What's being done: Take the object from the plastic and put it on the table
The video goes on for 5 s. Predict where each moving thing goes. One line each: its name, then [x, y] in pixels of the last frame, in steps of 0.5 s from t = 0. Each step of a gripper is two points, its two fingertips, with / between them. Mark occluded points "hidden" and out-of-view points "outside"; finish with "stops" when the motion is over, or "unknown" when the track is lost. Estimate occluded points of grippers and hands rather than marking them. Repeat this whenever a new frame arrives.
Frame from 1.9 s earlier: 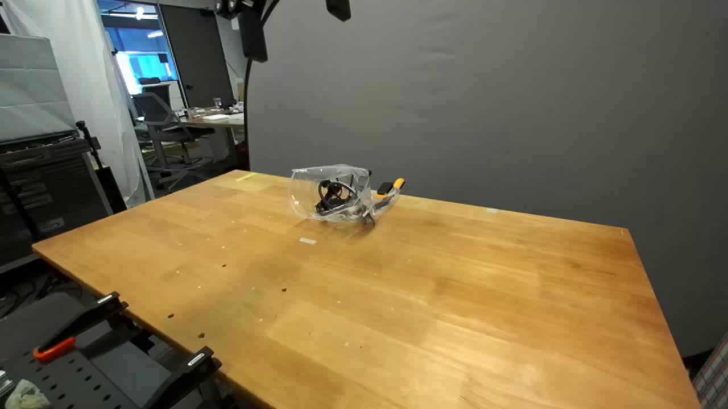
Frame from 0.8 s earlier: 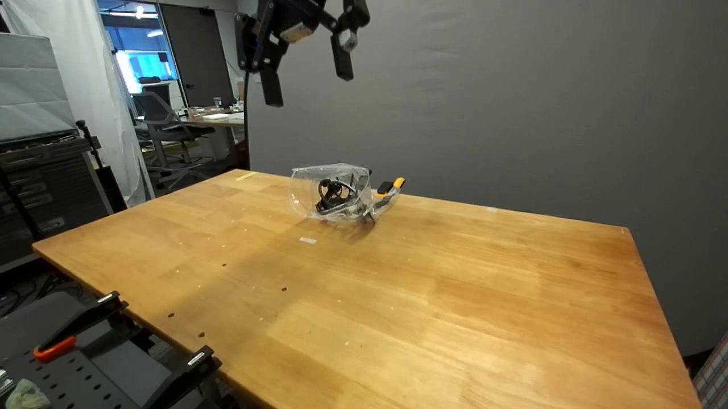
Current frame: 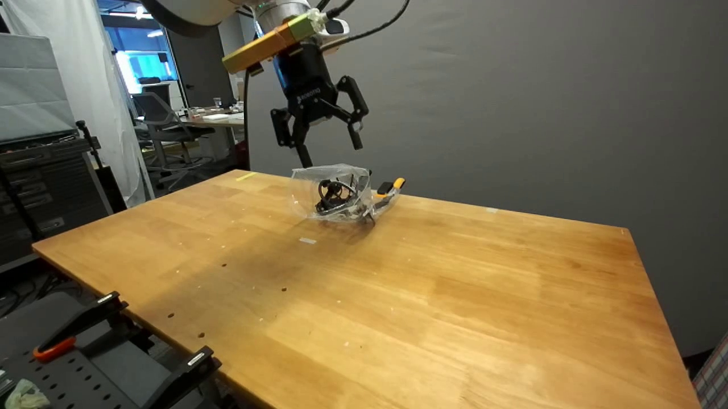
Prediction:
gripper: [359, 149]/[312, 167] [363, 166]/[322, 184] [346, 172]/[308, 186] [345, 175]/[307, 185] [354, 185]/[316, 193] [362, 184]/[324, 193] [365, 188]/[328, 198] [356, 188]/[321, 197] [357, 190]/[324, 199] [351, 194]/[338, 198] [352, 197]/[348, 198]

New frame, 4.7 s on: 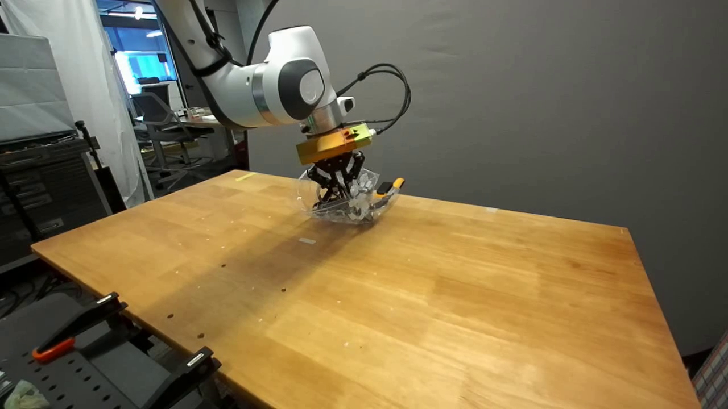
black cable harness: [339, 200] [343, 196] [340, 184] [335, 166] [337, 154] [309, 159] [260, 169] [210, 180] [172, 176] [180, 183] [229, 202]
clear plastic bag: [346, 198] [350, 195] [347, 183] [343, 171] [349, 173] [349, 187] [342, 199] [336, 211] stops
gripper: [349, 195]/[343, 197] [354, 197]/[350, 198] [357, 180]/[354, 181] [342, 146]/[339, 147] [334, 120]/[330, 121] [330, 115]/[325, 117] [288, 106]/[283, 108] [212, 105]/[206, 106] [161, 119]/[157, 118] [156, 130]/[152, 127] [223, 166]/[219, 164]

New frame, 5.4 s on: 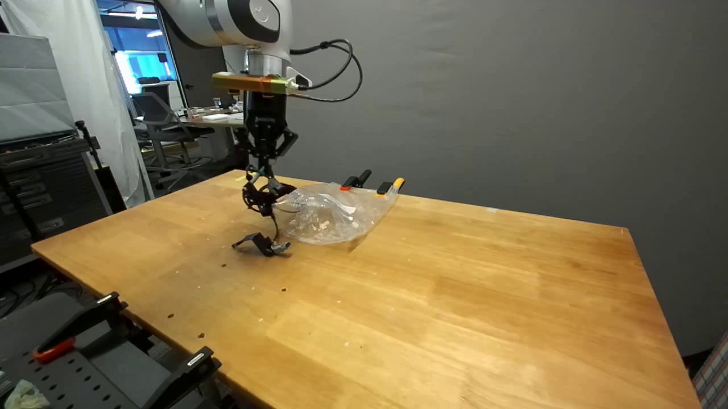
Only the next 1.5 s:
black cable harness: [264, 209] [300, 202] [296, 204] [290, 207]
clear plastic bag: [336, 212] [348, 208] stops
gripper: [268, 177]/[264, 176] [308, 170]/[305, 170] [335, 147]/[319, 154] [344, 142]/[311, 156]

